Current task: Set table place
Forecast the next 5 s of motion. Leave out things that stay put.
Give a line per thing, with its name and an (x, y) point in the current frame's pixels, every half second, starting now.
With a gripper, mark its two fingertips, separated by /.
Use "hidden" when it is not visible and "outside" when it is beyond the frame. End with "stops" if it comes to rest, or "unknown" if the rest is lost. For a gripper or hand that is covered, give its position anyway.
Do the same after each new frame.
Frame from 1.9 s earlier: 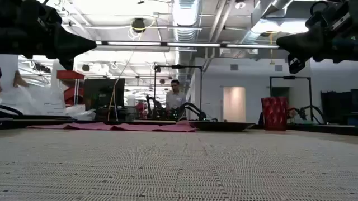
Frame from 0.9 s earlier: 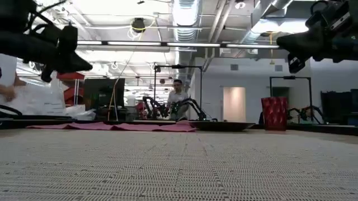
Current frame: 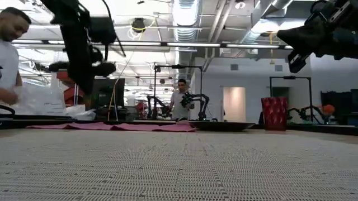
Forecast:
pink cloth napkin: (115, 127) (115, 127) (115, 127) (115, 127) (115, 127) (115, 127) (117, 126) (121, 126) (128, 124) (136, 123) (141, 122)
left gripper: (88, 103)/(91, 102) (89, 108)/(92, 107) (90, 114)/(95, 112) (91, 121)/(99, 118) (87, 121)/(96, 119) (80, 124)/(92, 124) (85, 123)/(92, 124) (96, 120)/(99, 121) (110, 115)/(113, 115) (125, 109)/(127, 109) (138, 110)/(140, 110)

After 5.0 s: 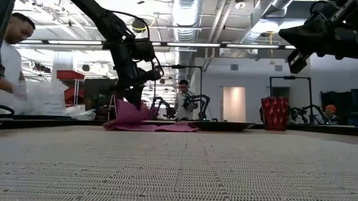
pink cloth napkin: (141, 122) (149, 122) (154, 122) (153, 125) (152, 126) (152, 126) (152, 126) (155, 126) (153, 123) (135, 114) (101, 106)
left gripper: (138, 110)/(140, 110) (148, 112)/(150, 112) (152, 109)/(155, 108) (153, 108)/(160, 106) (144, 111)/(153, 109) (124, 120)/(134, 118) (123, 121)/(134, 121) (127, 122)/(135, 124) (134, 112)/(138, 113) (132, 97)/(135, 96) (104, 88)/(107, 88)
right gripper: (278, 35)/(278, 32) (278, 35)/(278, 32) (282, 31)/(282, 28) (284, 30)/(284, 27) (285, 30)/(285, 27) (286, 29)/(287, 26) (287, 28)/(290, 22) (287, 28)/(291, 22) (286, 32)/(291, 25) stops

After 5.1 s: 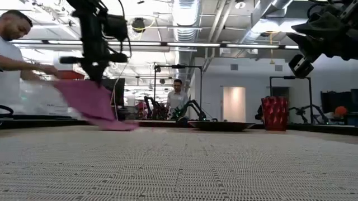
pink cloth napkin: (94, 104) (94, 108) (95, 113) (103, 115) (106, 119) (110, 124) stops
left gripper: (97, 87)/(100, 87) (102, 97)/(105, 97) (107, 107)/(110, 107) (117, 110)/(121, 110) (120, 108)/(127, 107) (123, 94)/(132, 93) (115, 60)/(124, 58) (107, 45)/(117, 42) outside (56, 1)/(65, 3) (58, 5)/(67, 2)
right gripper: (286, 34)/(291, 26) (290, 34)/(295, 25) (295, 34)/(299, 25) (300, 26)/(306, 18) (302, 24)/(309, 16) (280, 30)/(287, 22) (227, 46)/(230, 38) (171, 59)/(170, 51) (142, 88)/(141, 79) (135, 98)/(133, 91) (145, 93)/(139, 87)

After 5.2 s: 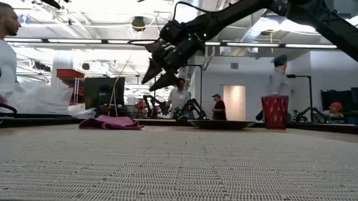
pink cloth napkin: (110, 124) (110, 124) (110, 124) (117, 124) (127, 124) (138, 124) (156, 125) (154, 125) (146, 125) stops
left gripper: (60, 8)/(69, 2) (54, 28)/(64, 23) (93, 78)/(98, 74) (109, 100)/(113, 97) (110, 104)/(114, 102) (111, 108)/(115, 106) (128, 119)/(133, 117) (133, 114)/(138, 113) (108, 95)/(112, 94) (79, 75)/(82, 73) (73, 60)/(76, 58)
right gripper: (150, 90)/(142, 83) (150, 99)/(143, 93) (148, 90)/(142, 84) (152, 87)/(147, 81) (159, 87)/(155, 81) (167, 87)/(162, 81) (170, 86)/(167, 81) (181, 90)/(179, 86) (181, 104)/(179, 101) (176, 119)/(172, 116) (184, 120)/(182, 116)

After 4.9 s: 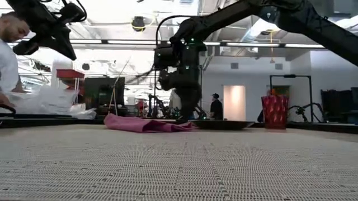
pink cloth napkin: (146, 125) (146, 125) (147, 125) (147, 125) (147, 125) (147, 125) (147, 125) (147, 125) (148, 124) (150, 122) (151, 119)
right gripper: (186, 119)/(184, 116) (176, 121)/(173, 117) (178, 123)/(172, 120) (180, 126)/(172, 123) (181, 125)/(174, 124) (182, 125)/(177, 124) (183, 125)/(179, 124) (182, 125)/(179, 124) (183, 120)/(180, 120) (183, 110)/(180, 109) (182, 99)/(180, 99)

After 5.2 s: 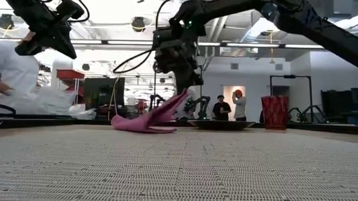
pink cloth napkin: (152, 118) (167, 123) (164, 125) (164, 125) (164, 125) (164, 125) (164, 125) (164, 125) (168, 125) stops
left gripper: (74, 59)/(77, 57) (78, 56)/(81, 54) (78, 58)/(82, 55) (83, 67)/(87, 63) (88, 74)/(93, 71) (90, 74)/(95, 71) (92, 73)/(97, 69) (94, 71)/(99, 67) stops
right gripper: (182, 95)/(180, 94) (173, 87)/(171, 86) (177, 91)/(174, 90) (194, 109)/(190, 107) (200, 122)/(196, 121) (199, 123)/(196, 121) (202, 122)/(198, 120) (204, 123)/(200, 121) (209, 124)/(205, 123) (214, 125)/(210, 124) (213, 126)/(210, 125)

